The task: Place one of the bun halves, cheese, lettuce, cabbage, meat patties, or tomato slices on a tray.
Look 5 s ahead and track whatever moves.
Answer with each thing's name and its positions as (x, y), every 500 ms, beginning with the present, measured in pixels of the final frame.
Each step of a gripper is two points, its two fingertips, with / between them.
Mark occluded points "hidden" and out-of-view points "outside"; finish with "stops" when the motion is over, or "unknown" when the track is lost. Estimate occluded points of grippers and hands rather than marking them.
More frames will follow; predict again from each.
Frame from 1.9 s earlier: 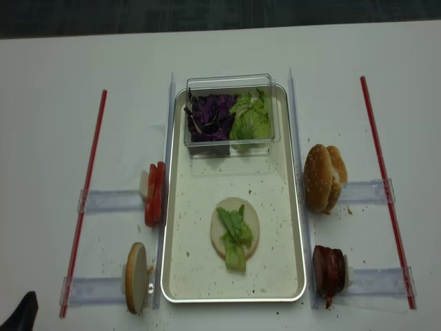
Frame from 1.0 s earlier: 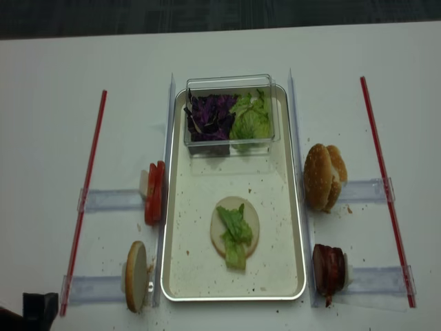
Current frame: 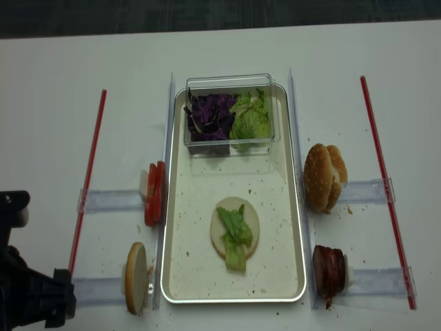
black robot gripper: (0, 330)/(54, 325) (16, 266)/(70, 261) (32, 202)/(87, 197) (62, 178)/(117, 175) (102, 184)/(157, 183) (140, 195)/(194, 194) (146, 193)/(199, 192) (152, 192)/(196, 192) (151, 194)/(186, 194) (153, 194)/(173, 194) (155, 193)/(166, 193)

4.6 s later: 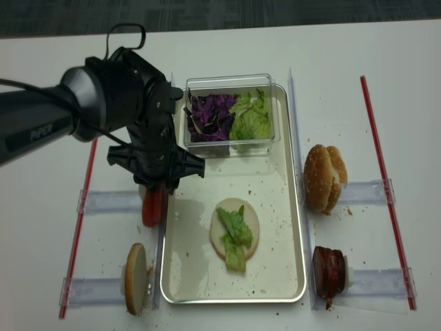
red tomato slice: (158, 192) (158, 192) (157, 189) (156, 180) (172, 181) (214, 193) (238, 201) (240, 207) (241, 215) (242, 222) (240, 226)
black robot gripper: (154, 194)/(171, 194) (156, 193)/(164, 193) (155, 188)/(163, 188) (153, 178)/(160, 178) (168, 179)/(175, 180) (211, 190)/(217, 193) (237, 197)/(243, 200) (239, 204)/(245, 207) (240, 212)/(246, 215) (240, 219)/(247, 222) (234, 221)/(246, 225)

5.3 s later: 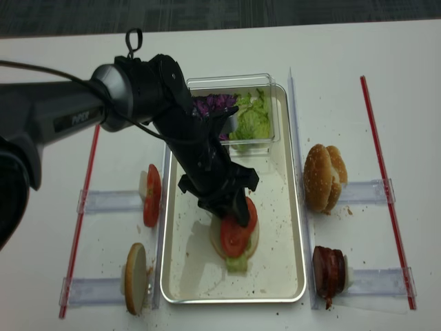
black robot gripper: (228, 221)/(246, 226) (215, 223)/(257, 228) (212, 223)/(254, 229) (209, 210)/(252, 216) (213, 185)/(259, 192) (209, 175)/(255, 183) (189, 170)/(235, 184) (160, 157)/(207, 179) (128, 145)/(177, 161) (69, 135)/(121, 138) (48, 135)/(100, 136)

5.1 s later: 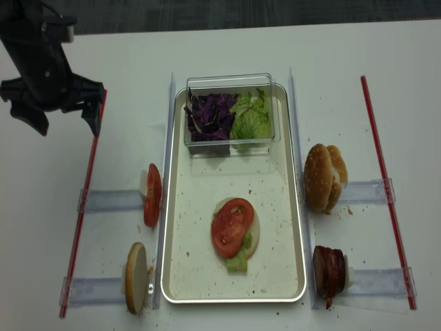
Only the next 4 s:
black robot gripper: (44, 135)/(96, 136) (31, 175)/(88, 175) (10, 261)/(74, 260) (0, 316)/(51, 310) (0, 317)/(45, 315) (0, 291)/(42, 286) (0, 293)/(37, 288) (0, 296)/(33, 291) (0, 297)/(32, 292)

